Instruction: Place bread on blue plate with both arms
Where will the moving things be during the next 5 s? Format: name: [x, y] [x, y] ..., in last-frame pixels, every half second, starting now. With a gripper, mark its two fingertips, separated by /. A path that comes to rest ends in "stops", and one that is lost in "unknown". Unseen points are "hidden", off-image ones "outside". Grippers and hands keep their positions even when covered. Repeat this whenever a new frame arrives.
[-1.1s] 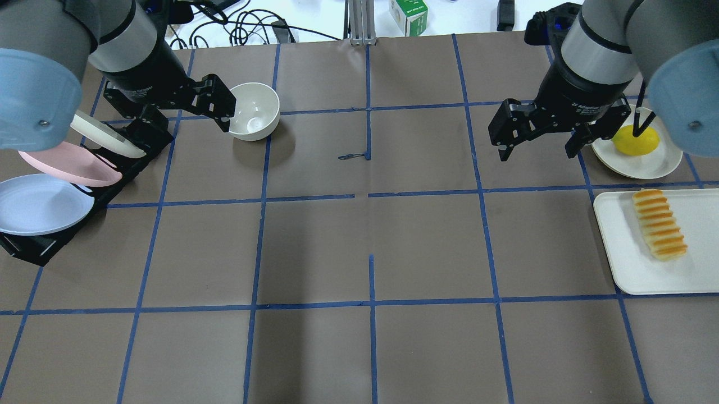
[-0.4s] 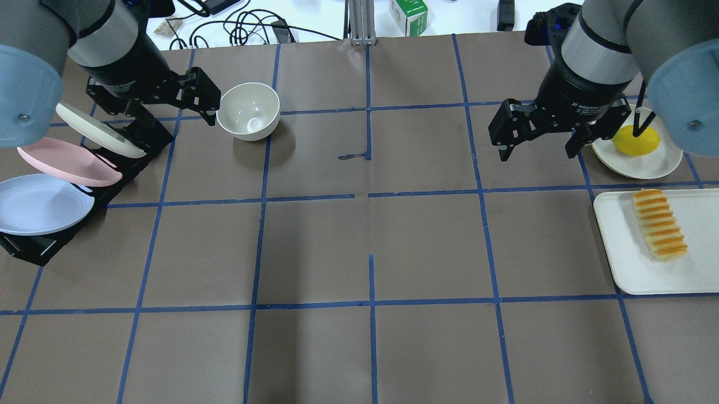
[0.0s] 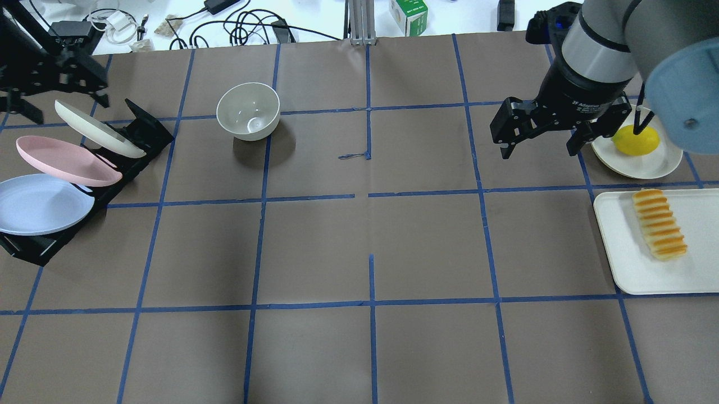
blue plate: [40, 204] [40, 204] [40, 204] [40, 204] [40, 204] [40, 204] [29, 200] [6, 215] [19, 239] [101, 226] [223, 190]
ridged golden bread: [659, 223] [659, 223] [659, 223] [659, 223] [659, 223] [659, 223] [659, 223] [661, 223] [670, 216] [676, 199] [666, 179]
robot's left gripper: [46, 119]/[106, 104] outside outside outside outside outside outside outside outside [24, 230]/[24, 230] [184, 193]/[184, 193]
robot's right gripper: [506, 154]/[566, 152] [548, 150]/[608, 153] [603, 167]/[659, 171] [634, 188]/[685, 187] [648, 201]/[695, 198] [640, 216]/[684, 215] [639, 227]/[683, 225] [637, 231]/[679, 229] [661, 223]/[673, 222] [671, 208]/[682, 208] [664, 187]/[671, 186]

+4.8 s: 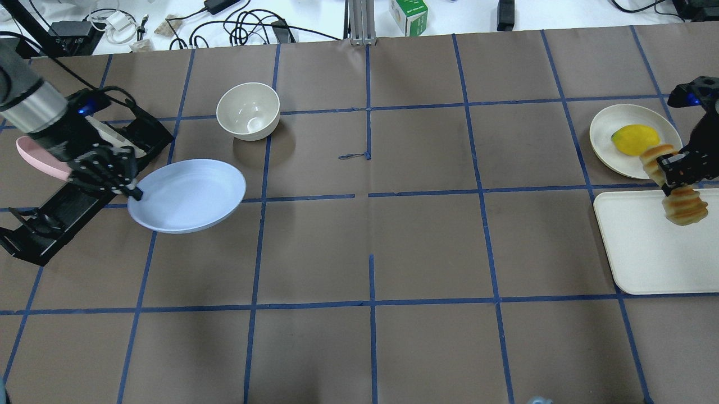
blue plate: [187, 195] [284, 182] [357, 180] [364, 188] stops
ridged golden bread: [674, 185] [652, 168] [610, 153] [527, 154] [451, 168] [401, 180] [374, 188] [367, 194] stops
robot's left gripper: [130, 200]/[130, 200] [252, 184]/[252, 184] [316, 190]/[316, 190] [321, 197]/[321, 197] [297, 173]/[320, 161] [254, 145]/[298, 126] [171, 153]/[231, 145] [156, 146]/[217, 145] [163, 134]/[221, 134] [159, 141]/[217, 140] [156, 148]/[215, 146]
robot's right gripper: [667, 194]/[675, 193] [657, 179]/[664, 178] [604, 161]/[612, 161] [519, 162]/[527, 162] [447, 174]/[454, 174] [394, 187]/[401, 187] [369, 191]/[375, 191] [364, 199]/[370, 199] [344, 200]/[376, 200] [346, 177]/[388, 178] [409, 147]/[458, 149]

